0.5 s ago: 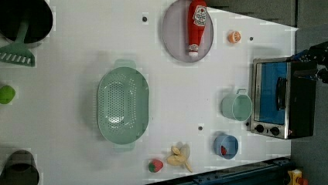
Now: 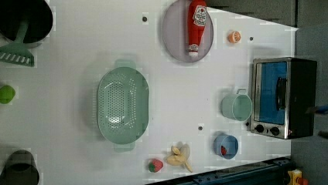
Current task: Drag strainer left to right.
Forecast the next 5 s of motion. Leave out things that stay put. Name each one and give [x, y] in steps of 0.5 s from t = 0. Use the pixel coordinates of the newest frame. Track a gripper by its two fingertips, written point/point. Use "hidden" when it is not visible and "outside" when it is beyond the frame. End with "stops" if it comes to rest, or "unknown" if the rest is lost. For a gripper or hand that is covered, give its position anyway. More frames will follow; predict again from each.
green oval strainer: [123, 105] [123, 105] [123, 105] [123, 105] [124, 106] [125, 106] [133, 105] [141, 103] [157, 99] [182, 94] [196, 99]
black robot gripper: [306, 111]/[318, 134] [250, 104]/[262, 129] [194, 97]/[205, 124] [157, 93]/[167, 121] [144, 94]/[150, 120] [131, 94]/[135, 120] [139, 93]/[142, 118] [146, 92]/[149, 117] [163, 87]/[165, 110] [185, 84]/[186, 105] [196, 90]/[198, 110]

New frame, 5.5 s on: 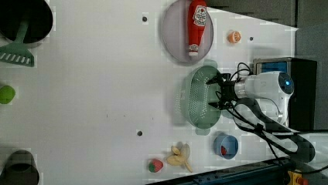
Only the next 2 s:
black robot gripper: [206, 83]/[208, 104] [218, 78]/[226, 98] [229, 72]/[244, 91] outside outside

